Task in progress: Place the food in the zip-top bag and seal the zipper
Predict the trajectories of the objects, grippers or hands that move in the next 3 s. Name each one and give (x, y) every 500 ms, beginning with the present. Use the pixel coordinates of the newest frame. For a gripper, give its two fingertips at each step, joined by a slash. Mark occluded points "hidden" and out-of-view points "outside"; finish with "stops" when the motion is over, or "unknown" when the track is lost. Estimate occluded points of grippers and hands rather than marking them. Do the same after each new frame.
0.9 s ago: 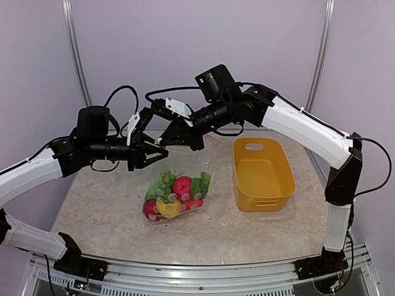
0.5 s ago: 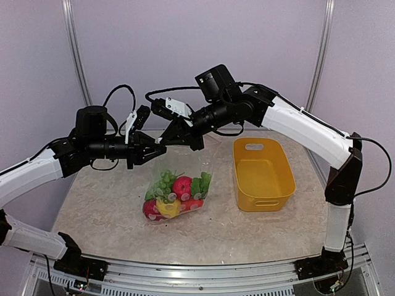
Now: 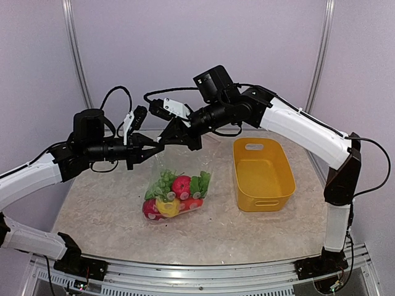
clear zip-top bag of toy food: (178, 180) (174, 173) (175, 173) (179, 160) (185, 155) (187, 172) (187, 177)
robot's left gripper: (163, 146)/(163, 146) (152, 140)/(152, 140) (149, 141)/(149, 141) (150, 133)/(150, 133) (154, 121)/(155, 123) (142, 137)/(151, 147) (100, 114)/(121, 111)
robot's right gripper: (162, 141)/(162, 139) (181, 133)/(181, 131) (217, 137)/(217, 136) (221, 132)/(222, 131) (219, 120)/(220, 118) (231, 144)/(234, 130) (283, 107)/(303, 102)

